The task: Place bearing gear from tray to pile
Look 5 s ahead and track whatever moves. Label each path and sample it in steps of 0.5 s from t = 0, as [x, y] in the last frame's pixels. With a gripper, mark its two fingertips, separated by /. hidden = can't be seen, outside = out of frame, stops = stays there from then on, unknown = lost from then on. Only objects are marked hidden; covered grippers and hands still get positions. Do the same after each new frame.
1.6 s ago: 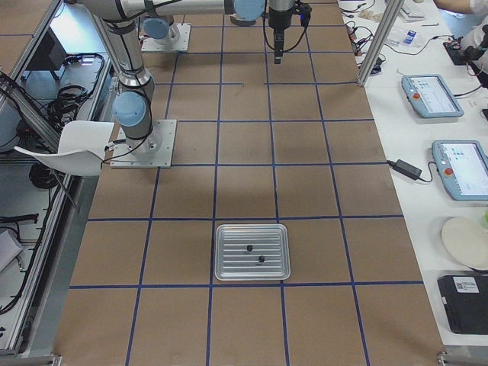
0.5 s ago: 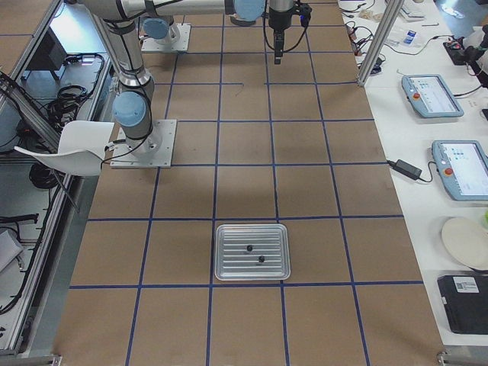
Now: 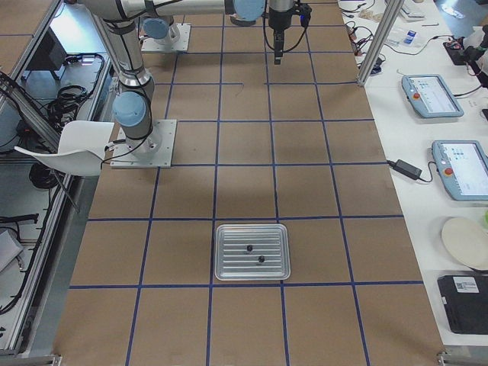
small black bearing gear: [262, 259] [262, 259] [262, 259] [262, 259] [262, 259] [262, 259] hidden hidden hidden hidden [274, 233]
robot's right gripper: [277, 49]/[277, 63] [278, 49]/[278, 64] [284, 64]/[286, 81] [277, 117]/[285, 136] [269, 192]/[279, 216] [269, 231]/[280, 254] [263, 245]/[273, 268] [260, 246]/[266, 269] [260, 250]/[264, 266] [260, 256]/[262, 262] [268, 230]/[269, 236]

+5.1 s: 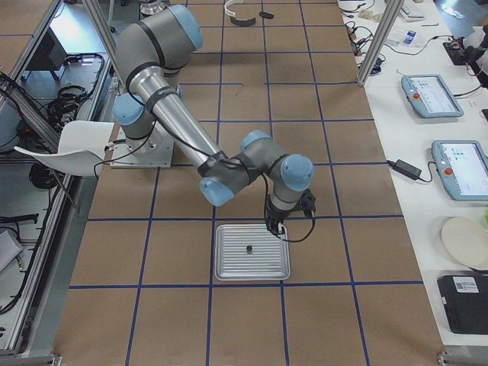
small black bearing gear: [274, 233] [277, 166] [279, 100] [278, 84] [276, 79] [274, 75] hidden hidden hidden hidden hidden
robot's left gripper: outside outside outside outside outside outside outside/[264, 2] [274, 16]/[272, 27] [279, 46]/[275, 57] [280, 63]/[275, 74] [277, 70]/[273, 80]
robot's right gripper: [269, 222]/[270, 228] [277, 141]/[278, 146] [281, 91]/[279, 95] [284, 72]/[283, 75] [277, 72]/[276, 75] [274, 71]/[272, 77] [281, 64]/[279, 77] [286, 69]/[285, 84] [280, 100]/[283, 117] [267, 166]/[275, 187] [248, 219]/[257, 238]

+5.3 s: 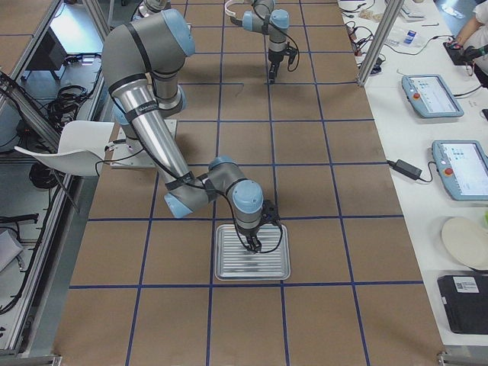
small black bearing gear: [271, 81] [272, 79] [276, 62] [283, 37] [288, 15] hidden hidden hidden hidden hidden hidden
small black bearing gear: [249, 248] [249, 248] [249, 248] [249, 248] [251, 239] [257, 185] [262, 146] [263, 119] [265, 93] [265, 81] [265, 81]
robot's left gripper: [276, 74]/[273, 81] [275, 76]/[274, 79] [280, 65]/[279, 69] [292, 38]/[292, 41] [289, 10]/[288, 13] outside [256, 3]/[256, 6] [252, 12]/[251, 14] [249, 14]/[249, 16] [247, 11]/[247, 14] [249, 6]/[248, 13]
robot's right gripper: [245, 230]/[253, 249] [247, 238]/[255, 256] [246, 238]/[252, 254] [247, 242]/[251, 251] [248, 238]/[250, 244] [259, 186]/[260, 191] [259, 130]/[259, 134] [264, 97]/[263, 100] [267, 82]/[266, 86] [267, 76]/[265, 79] [270, 71]/[265, 83]

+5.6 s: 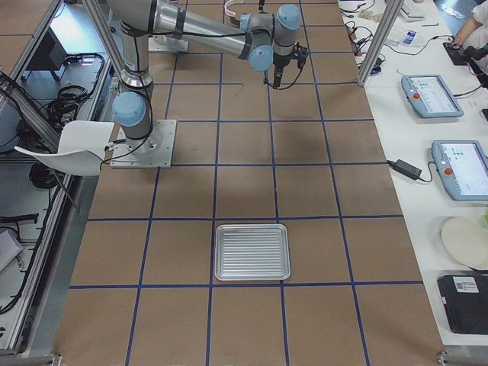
small black bearing gear: [265, 81] [265, 81] [265, 81] [265, 81] [265, 81] [265, 81] [265, 81] [270, 69] [274, 58] hidden hidden
robot's left gripper: outside/[261, 8] [275, 9]/[273, 20] [277, 33]/[274, 45] [275, 58]/[271, 69] [270, 69]/[266, 80] [268, 73]/[264, 82] [267, 76]/[265, 81] [268, 74]/[267, 77] [278, 45]/[278, 48] [285, 5]/[285, 7] outside
robot's right gripper: [278, 71]/[276, 87] [274, 60]/[272, 77] [273, 47]/[272, 62] [280, 43]/[278, 58] stops

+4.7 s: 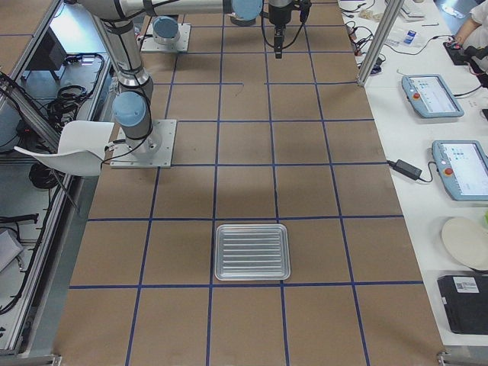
robot's left gripper: outside/[282, 0] outside outside [252, 4]/[253, 6] [247, 8]/[248, 10] [246, 7]/[247, 8] [246, 8]/[246, 10] [246, 4]/[247, 9] outside/[251, 1] outside outside

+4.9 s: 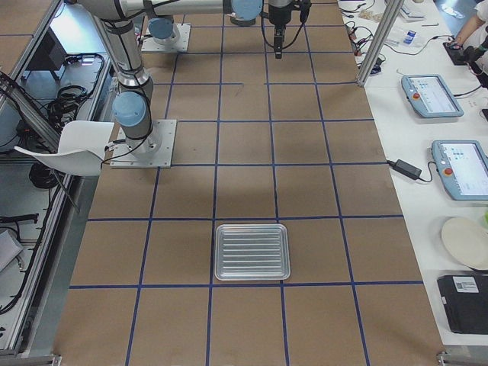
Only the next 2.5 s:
robot's left gripper: outside outside outside/[254, 0] stops

